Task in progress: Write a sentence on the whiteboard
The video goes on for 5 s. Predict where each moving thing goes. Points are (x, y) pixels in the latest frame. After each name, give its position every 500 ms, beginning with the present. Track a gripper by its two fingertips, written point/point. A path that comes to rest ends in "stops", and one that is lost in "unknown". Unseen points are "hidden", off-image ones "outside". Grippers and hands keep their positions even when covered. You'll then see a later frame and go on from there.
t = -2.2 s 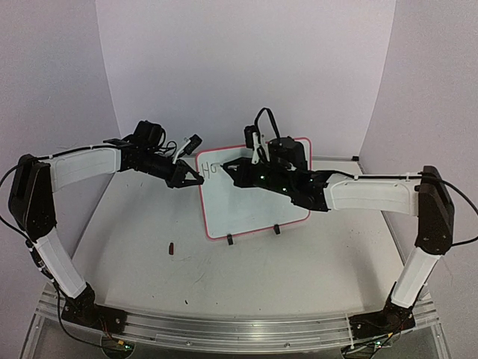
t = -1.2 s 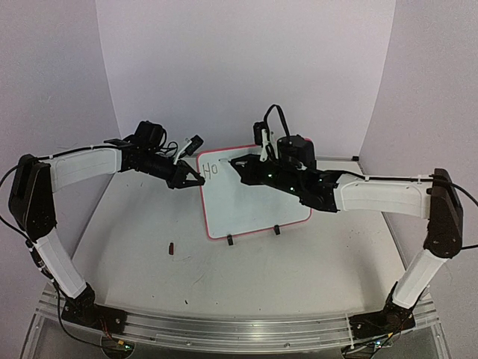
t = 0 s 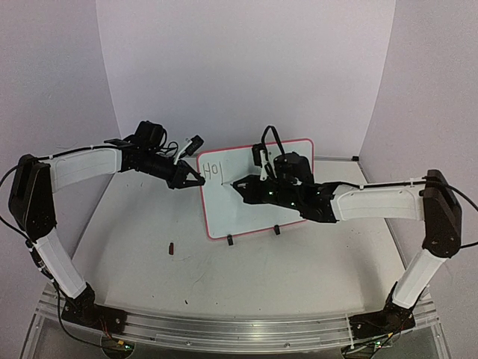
white marker pen: (234, 184) (233, 169) (232, 167) (235, 166) (235, 169) (233, 173) (236, 172) (238, 170) (239, 169) stops
right gripper: (232, 185)/(234, 182) (230, 170)/(232, 167) (229, 167)/(231, 164) (232, 167)/(235, 164) (233, 170)/(235, 167) (230, 175)/(233, 172) (233, 174)/(235, 171) (236, 171)/(238, 168) (237, 170)/(239, 167) stops

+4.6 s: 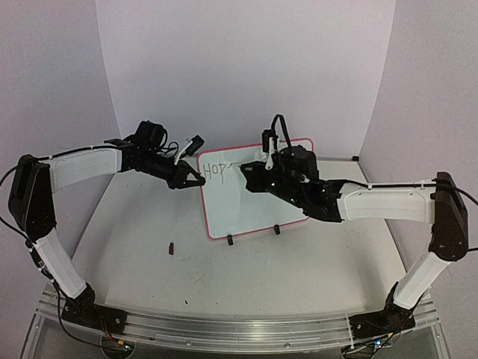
white marker pen: (241, 166) (239, 166) (238, 169) (239, 176) (240, 176) (245, 173) (255, 170) (259, 169) (256, 167) (256, 174) (257, 171)
right gripper: (239, 168)/(241, 165) (236, 167)/(238, 164) (235, 171)/(237, 168) (236, 177)/(239, 174) (237, 177)/(239, 174) (242, 173)/(245, 170) (253, 170)/(255, 167) (256, 170)/(258, 167) (253, 168)/(256, 165) (253, 174)/(256, 171) (254, 172)/(256, 169)

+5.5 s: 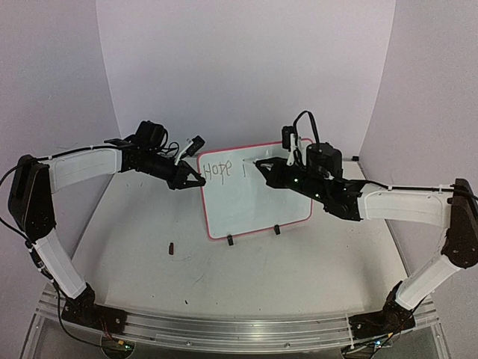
white marker pen: (257, 163) (256, 164) (256, 164) (258, 163) (263, 164) (261, 170) (260, 173) (262, 172) (264, 174) (267, 172) (277, 167)
right gripper: (254, 164)/(256, 161) (253, 165)/(255, 162) (253, 165)/(255, 162) (255, 163)/(257, 160) (260, 165)/(262, 162) (258, 170)/(261, 167) (257, 174)/(259, 171) (259, 173)/(261, 170) (261, 175)/(263, 172) (264, 174)/(267, 171) (274, 168)/(276, 165)

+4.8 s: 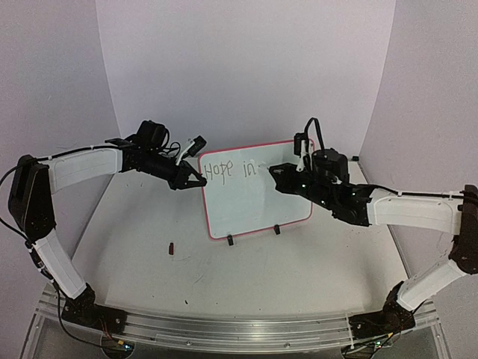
white marker pen: (271, 168) (282, 166) (283, 169) (282, 168) (282, 166) (281, 167) (281, 168) (283, 169) (287, 165) stops
right gripper: (268, 169)/(270, 166) (279, 167)/(281, 164) (280, 170)/(282, 167) (279, 169)/(282, 166) (279, 167)/(282, 164) (279, 168)/(281, 165) (278, 169)/(280, 166) (280, 169)/(282, 166) (285, 165)/(287, 162) stops

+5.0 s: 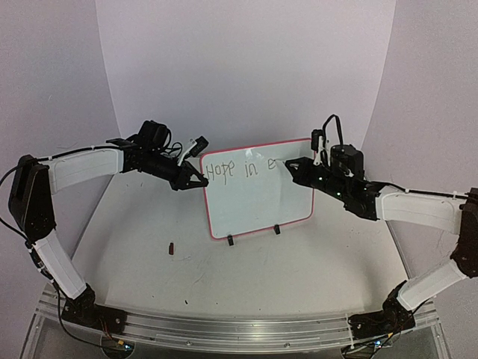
white marker pen: (286, 162) (289, 171) (290, 165) (291, 159) (297, 157) (298, 163) (297, 170) (297, 168) (298, 165) stops
right gripper: (284, 163)/(286, 160) (286, 172)/(289, 169) (288, 166)/(290, 163) (288, 160)/(291, 157) (294, 158)/(296, 155) (295, 164)/(297, 161) (294, 171)/(297, 168) (295, 168)/(297, 165) (295, 166)/(297, 163) stops

